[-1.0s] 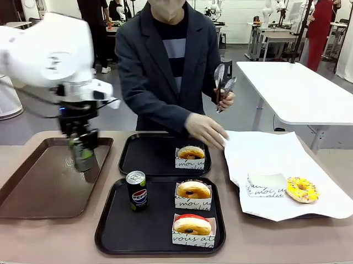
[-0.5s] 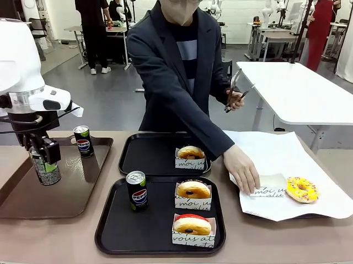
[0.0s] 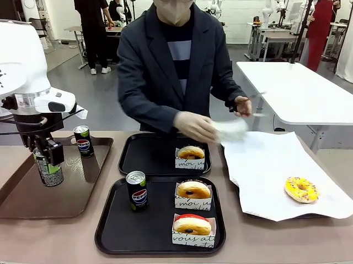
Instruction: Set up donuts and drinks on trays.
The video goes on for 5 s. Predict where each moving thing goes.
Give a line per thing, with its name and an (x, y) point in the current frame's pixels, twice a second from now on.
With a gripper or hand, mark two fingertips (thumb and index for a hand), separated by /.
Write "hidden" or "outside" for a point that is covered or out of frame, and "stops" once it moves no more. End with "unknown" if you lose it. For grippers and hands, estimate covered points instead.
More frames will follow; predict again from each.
black Pepsi can: (49, 166) (49, 166) (56, 162) (72, 155) (85, 150) (85, 150) (87, 148) (100, 141) (116, 139) (126, 140) (135, 146)
white paper box with lettering: (229, 131) (160, 115) (149, 112) (154, 110) (165, 107) (165, 103) (163, 104) (182, 134) (188, 143) stops
yellow sprinkled donut: (302, 190) (302, 190) (300, 190) (264, 160) (178, 85) (165, 95) (162, 98) (182, 127) (189, 138) stops
metal tongs: (247, 106) (275, 144) (290, 163) (265, 143) (203, 86) (193, 91) (215, 86) (225, 93) (227, 94) (220, 95) (211, 94)
hand on the left: (216, 124)/(220, 135) (149, 106)/(149, 116) (140, 103)/(139, 114) (144, 101)/(144, 111) (154, 99)/(157, 107) (154, 96)/(156, 102) (151, 98)/(152, 104) (170, 126)/(173, 133) (175, 135)/(177, 144) outside outside
hand on the right: (236, 100)/(248, 111) (262, 133)/(273, 140) (277, 149)/(289, 153) (260, 135)/(268, 139) (212, 86)/(213, 92) (199, 87)/(197, 94) (211, 95)/(213, 101) (214, 97)/(221, 101) (215, 97)/(223, 101) (209, 99)/(215, 104) (201, 99)/(205, 104)
robot's left gripper: (54, 172)/(42, 163) (54, 171)/(42, 162) (55, 171)/(44, 162) (86, 155)/(75, 147) (91, 154)/(79, 147) (91, 154)/(79, 147) (93, 152)/(81, 145) (104, 145)/(92, 138) (122, 142)/(111, 137) (133, 145)/(122, 139) (140, 151)/(130, 145)

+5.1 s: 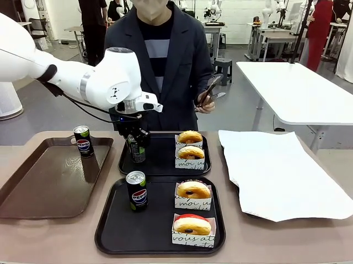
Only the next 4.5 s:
metal tongs: (210, 94) (210, 94) (211, 98) (213, 101) stops
hand on the right: (199, 100)/(204, 104) (200, 99)/(206, 104) (204, 100)/(209, 107) (206, 101)/(211, 108) stops
robot's left gripper: (142, 152)/(130, 145) (145, 151)/(129, 142) (138, 144)/(120, 134) (119, 146)/(99, 136) (120, 146)/(100, 135) (78, 132)/(54, 131) (30, 120)/(12, 135) (19, 114)/(17, 133) (8, 120)/(7, 142) (9, 120)/(8, 142)

